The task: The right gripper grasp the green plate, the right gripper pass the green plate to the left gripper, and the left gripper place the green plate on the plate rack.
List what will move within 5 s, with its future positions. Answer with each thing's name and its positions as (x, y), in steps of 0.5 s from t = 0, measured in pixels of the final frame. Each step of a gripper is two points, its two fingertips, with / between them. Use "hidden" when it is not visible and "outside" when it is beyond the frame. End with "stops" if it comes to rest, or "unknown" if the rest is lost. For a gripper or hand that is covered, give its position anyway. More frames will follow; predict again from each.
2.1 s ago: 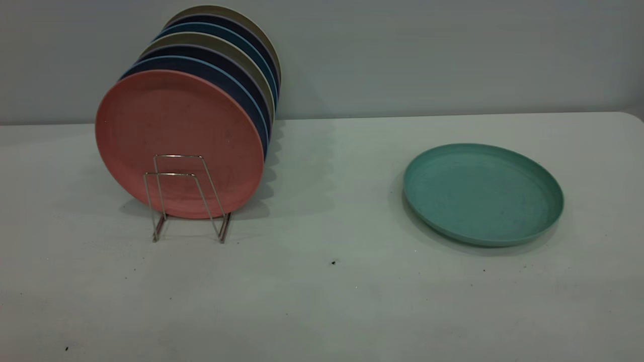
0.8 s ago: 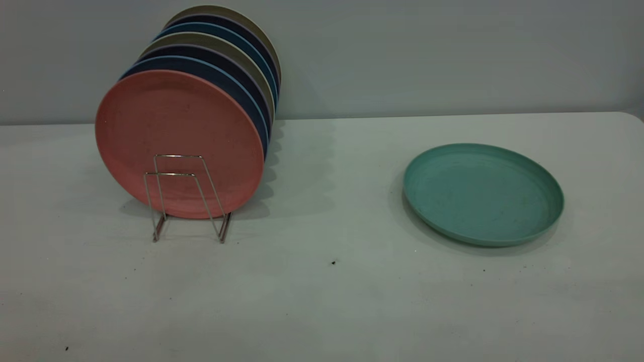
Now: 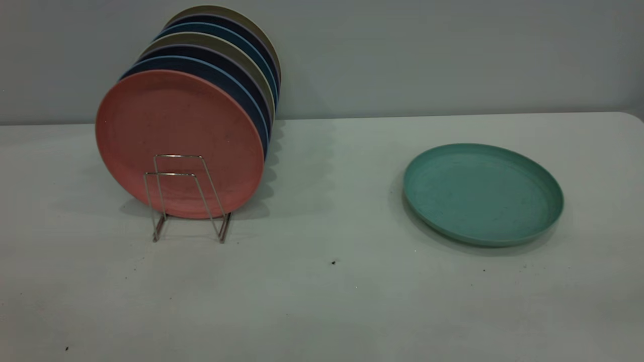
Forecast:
green plate: (483, 194) (483, 194) (483, 194) (483, 194) (482, 194) (470, 187) (434, 165) (409, 163) (402, 165) (370, 137) (232, 77)
robot's left gripper: outside outside (92, 71)/(127, 64) (259, 155)/(291, 152) (290, 173)/(323, 171) (291, 173)/(324, 170) (316, 172)/(350, 160) (335, 154)/(367, 148) (341, 142)/(346, 141) (319, 112)/(323, 112) outside
robot's right gripper: outside outside (552, 141)/(589, 151) (543, 157)/(574, 171) (547, 195)/(572, 209) (531, 202)/(537, 206) (492, 169)/(492, 170) (464, 171)/(464, 171) (453, 159)/(456, 165) (522, 25)/(531, 50) outside

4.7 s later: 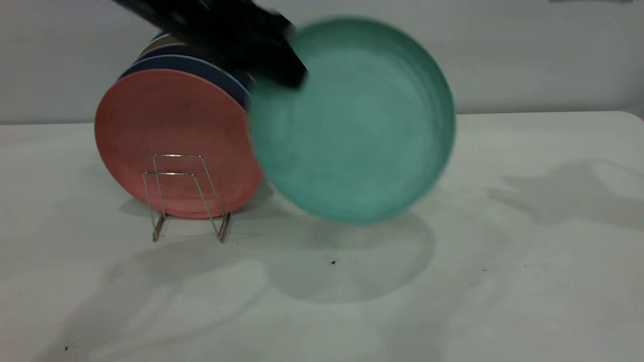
green plate: (351, 120) (171, 56) (154, 60) (137, 63) (126, 70) (135, 89) (146, 113) (170, 162) stops
robot's left gripper: (293, 72)/(297, 73) outside outside outside outside (132, 23)/(131, 28) (136, 32)/(134, 43) (140, 32)/(135, 59) outside outside outside

